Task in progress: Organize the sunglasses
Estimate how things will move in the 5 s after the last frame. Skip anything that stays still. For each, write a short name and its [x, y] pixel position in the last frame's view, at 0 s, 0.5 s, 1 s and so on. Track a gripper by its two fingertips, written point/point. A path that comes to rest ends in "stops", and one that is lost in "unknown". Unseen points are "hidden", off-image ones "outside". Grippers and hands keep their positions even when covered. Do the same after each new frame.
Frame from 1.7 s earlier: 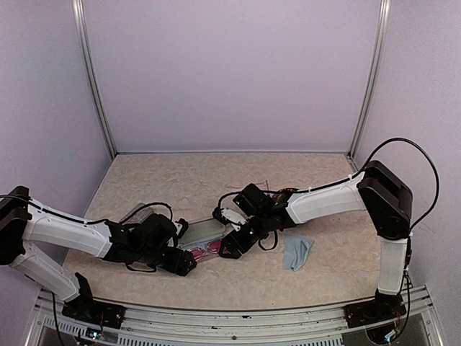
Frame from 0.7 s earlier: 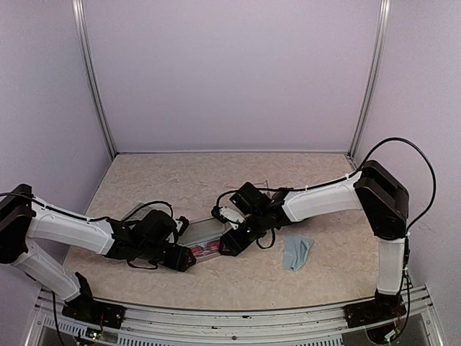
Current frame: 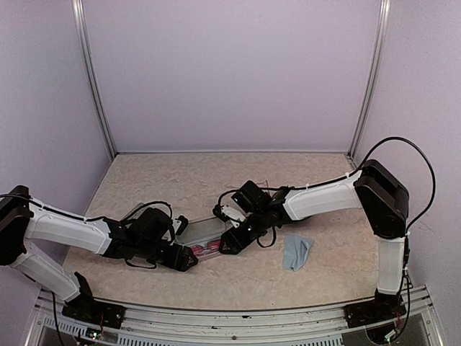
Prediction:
pink glasses case: [203, 239] [203, 239] [203, 239] [203, 239] [203, 239] [203, 239] [203, 239] [203, 240] [204, 241] [205, 243] [207, 248]
robot's left gripper: [178, 256]/[197, 261] [177, 255]/[195, 260] [173, 252]/[191, 257] [160, 231]/[183, 233] [162, 202]/[185, 203] [166, 199]/[189, 201] [170, 197]/[192, 201] [184, 206]/[200, 210] [194, 215]/[203, 217] [199, 219]/[203, 220] [206, 234]/[210, 236]
robot's right gripper: [220, 251]/[232, 242] [222, 249]/[234, 242] [225, 250]/[237, 243] [229, 236]/[240, 232] [232, 238]/[239, 236] [232, 242]/[238, 241] [231, 243]/[236, 242] [230, 242]/[234, 242] stops

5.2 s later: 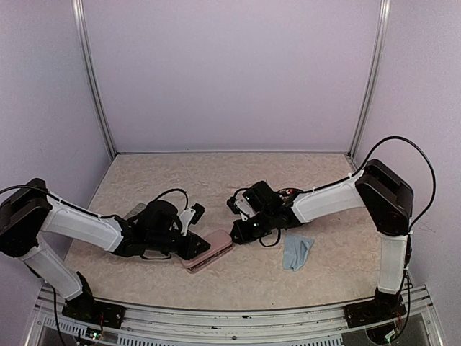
robot's left gripper: [205, 244]/[209, 246] [197, 242]/[215, 252] [189, 245]/[213, 262] [189, 251]/[208, 264] stops
robot's right gripper: [229, 240]/[230, 240] [229, 240]/[231, 240] [229, 240]/[231, 240] [229, 240]/[230, 240] [228, 239]/[231, 238] [235, 244]/[243, 242] [231, 248]/[237, 247] [226, 247]/[231, 246] [226, 247]/[230, 247] [224, 248]/[227, 249] [224, 248]/[226, 250]

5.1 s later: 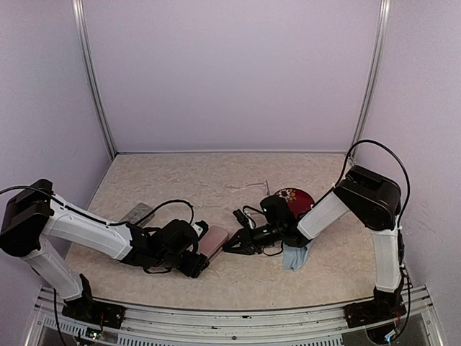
robot's left gripper: [190, 253]/[207, 265] [190, 253]/[207, 265] [190, 253]/[208, 265] [190, 253]/[208, 265] [189, 252]/[212, 267] [185, 248]/[210, 262] [181, 250]/[201, 258] [185, 257]/[205, 263] [183, 260]/[209, 268] [178, 258]/[204, 268] [180, 264]/[198, 272]
robot's right gripper: [224, 248]/[226, 249] [225, 247]/[226, 248] [229, 243]/[230, 244] [228, 242]/[230, 244] [231, 240]/[234, 242] [233, 238]/[240, 241] [222, 229]/[231, 231] [222, 237]/[228, 238] [224, 236]/[232, 236] [229, 240]/[240, 240] [224, 251]/[233, 249]

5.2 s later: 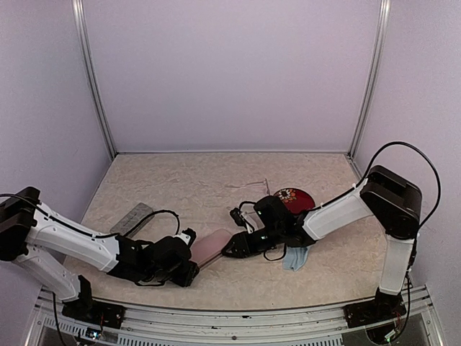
robot's left gripper: [183, 264]/[198, 271] [181, 264]/[206, 278] [180, 256]/[206, 268] [177, 253]/[195, 256] [185, 260]/[200, 262] [182, 263]/[204, 266] [183, 247]/[209, 256] [192, 246]/[213, 259] [197, 250]/[214, 259] [195, 252]/[212, 260] [194, 252]/[209, 257]
robot's right gripper: [222, 253]/[232, 252] [222, 252]/[233, 251] [230, 242]/[243, 243] [226, 238]/[237, 240] [228, 241]/[235, 241] [227, 240]/[238, 239] [232, 242]/[245, 241] [240, 251]/[253, 250] [227, 249]/[236, 249] [224, 249]/[230, 249] [222, 248]/[228, 248]

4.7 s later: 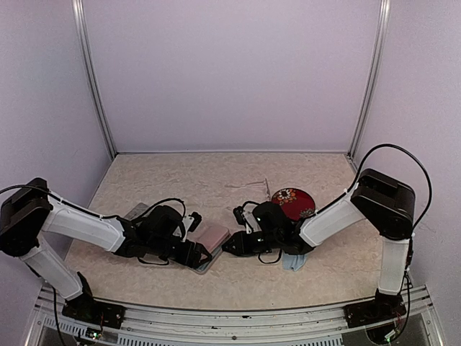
robot's left gripper: [194, 252]/[210, 258] [194, 252]/[209, 256] [192, 253]/[210, 258] [192, 253]/[211, 260] [192, 253]/[211, 260] [191, 255]/[217, 265] [193, 256]/[215, 264] [193, 255]/[212, 261] [190, 257]/[206, 260] [189, 258]/[203, 257] [189, 259]/[200, 255]
robot's right gripper: [223, 249]/[228, 249] [222, 248]/[227, 248] [220, 248]/[225, 248] [220, 248]/[225, 248] [223, 249]/[229, 249] [231, 250]/[238, 250] [231, 250]/[238, 250] [221, 247]/[227, 247] [219, 247]/[225, 248] stops

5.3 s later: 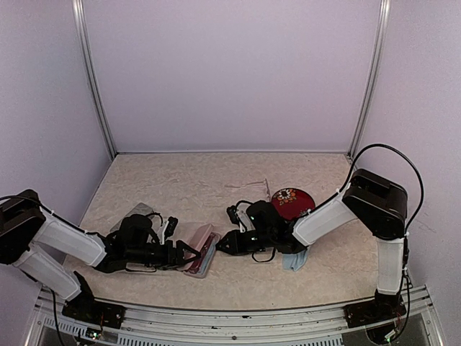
pink glasses case: [200, 251] [199, 250] [198, 250] [199, 250] [203, 248] [207, 243] [209, 244] [209, 244] [209, 247] [211, 250] [212, 253]
robot's left gripper: [188, 259]/[200, 255] [185, 259]/[198, 258] [186, 258]/[199, 258] [185, 259]/[200, 259] [191, 255]/[208, 258] [195, 253]/[215, 257] [197, 257]/[221, 263] [200, 254]/[216, 258] [183, 252]/[210, 261] [188, 248]/[215, 258] [215, 245]/[230, 252]
robot's right gripper: [217, 248]/[222, 248] [214, 250]/[218, 250] [213, 256]/[217, 256] [214, 256]/[218, 257] [213, 255]/[216, 256] [214, 252]/[217, 253] [214, 252]/[217, 253] [214, 252]/[218, 253] [220, 252]/[224, 252] [232, 251]/[237, 251] [256, 245]/[261, 245]

